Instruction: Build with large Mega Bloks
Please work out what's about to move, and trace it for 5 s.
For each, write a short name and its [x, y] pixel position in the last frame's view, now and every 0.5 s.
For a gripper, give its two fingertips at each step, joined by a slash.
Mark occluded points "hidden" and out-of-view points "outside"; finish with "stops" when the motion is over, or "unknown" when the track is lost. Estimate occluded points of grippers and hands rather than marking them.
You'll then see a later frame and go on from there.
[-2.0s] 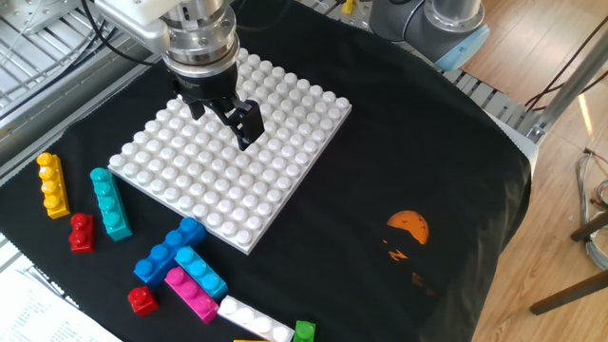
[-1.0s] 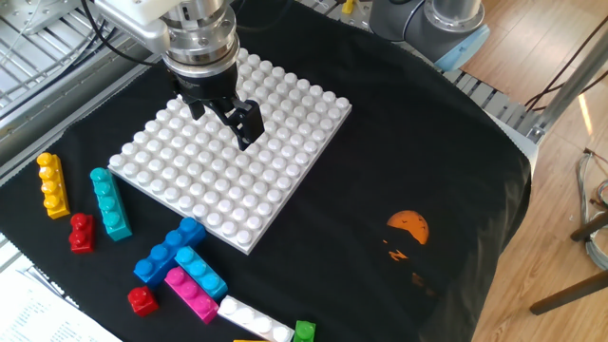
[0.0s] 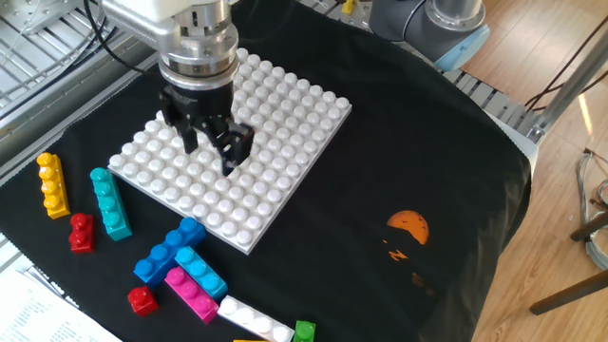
gripper: [227, 167]/[198, 150] [220, 173]/[190, 163] [201, 162]/[168, 159] [189, 167]/[139, 162] [153, 177]/[108, 179] [134, 184]/[89, 190] [128, 192]/[84, 199] [131, 192]/[88, 200] [133, 208]/[88, 217] [135, 221]/[96, 230] [139, 222]/[105, 230]

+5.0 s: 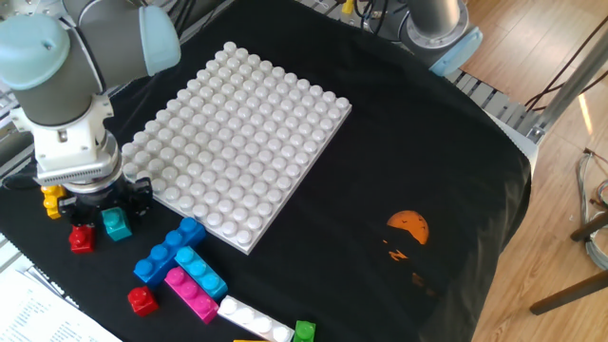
teal four-stud block: [111, 203] [111, 201] [109, 196] [107, 185] [107, 172] [110, 163] [119, 157] [129, 156] [137, 153] [144, 150] [151, 146]
gripper: [139, 222]/[105, 230] [133, 216]/[110, 221] [124, 216]/[111, 219] [119, 204]/[106, 207] [115, 190]/[101, 192] [115, 184]/[101, 184] [116, 179]/[104, 177] [120, 176]/[112, 172] [129, 169]/[124, 166] [133, 157]/[131, 155] [137, 159]/[135, 157]

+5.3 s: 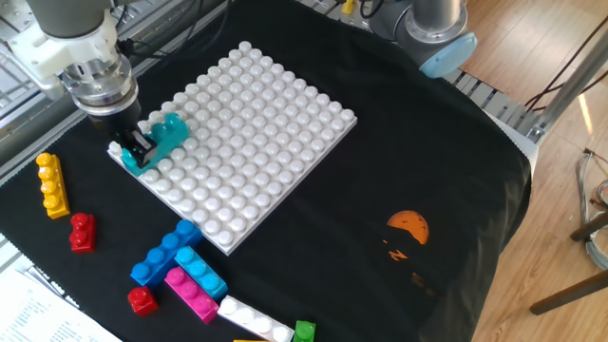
gripper: [140, 162]/[138, 160] [140, 159]/[139, 158] [142, 162]/[141, 161] [143, 167]/[142, 166] [146, 173]/[140, 168] [153, 179]/[129, 165] [146, 176]/[125, 165] [130, 186]/[99, 178] [120, 205]/[86, 202] [110, 220]/[68, 218] [105, 233]/[68, 233]

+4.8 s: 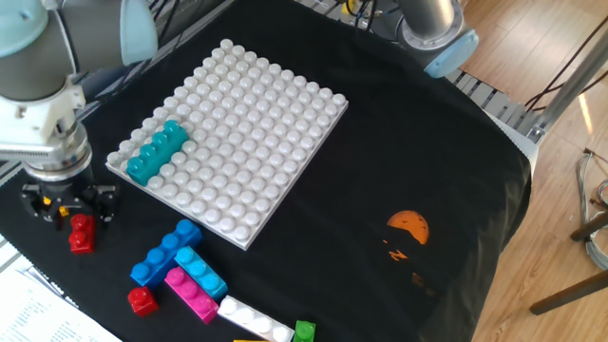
red two-stud block: [82, 233] [83, 233] [90, 232] [90, 225] [90, 219] [101, 205] [113, 192] [123, 187] [137, 183] [150, 180] [156, 180]
gripper: [106, 228]/[66, 228] [106, 237]/[74, 238] [105, 238]/[89, 239] [101, 231]/[93, 231] [98, 222]/[93, 222] [101, 209]/[98, 208] [111, 195]/[108, 194] [129, 190]/[127, 189] [141, 187]/[139, 186] [149, 182]/[148, 181] [158, 184]/[158, 183]

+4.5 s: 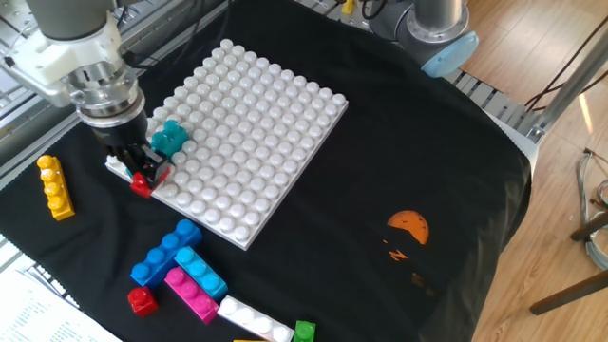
red two-stud block: [150, 180] [156, 180] [162, 181] [168, 182] [170, 183] [170, 185] [171, 186] [169, 185] [167, 186] [165, 187] [160, 190]
gripper: [148, 182]/[147, 181] [158, 184]/[157, 183] [162, 185]/[162, 184] [166, 184]/[165, 184] [168, 186]/[168, 185] [167, 188]/[166, 188] [167, 194]/[166, 194] [169, 190]/[164, 186] [167, 189]/[160, 185] [165, 189]/[161, 187] [160, 191]/[159, 191]

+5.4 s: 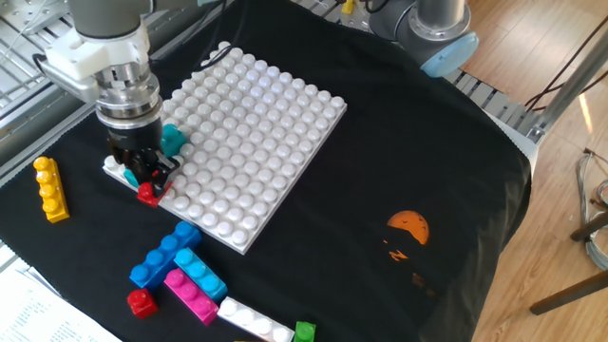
red two-stud block: [155, 190] [156, 181] [153, 181] [154, 184] [160, 184] [164, 183] [169, 181] [169, 184] stops
gripper: [154, 191]/[153, 190] [154, 182]/[153, 182] [150, 180]/[150, 180] [150, 187]/[150, 187] [157, 187]/[157, 187] [163, 184]/[163, 184] [167, 182]/[167, 182] [166, 185]/[166, 185] [168, 187]/[167, 187] stops

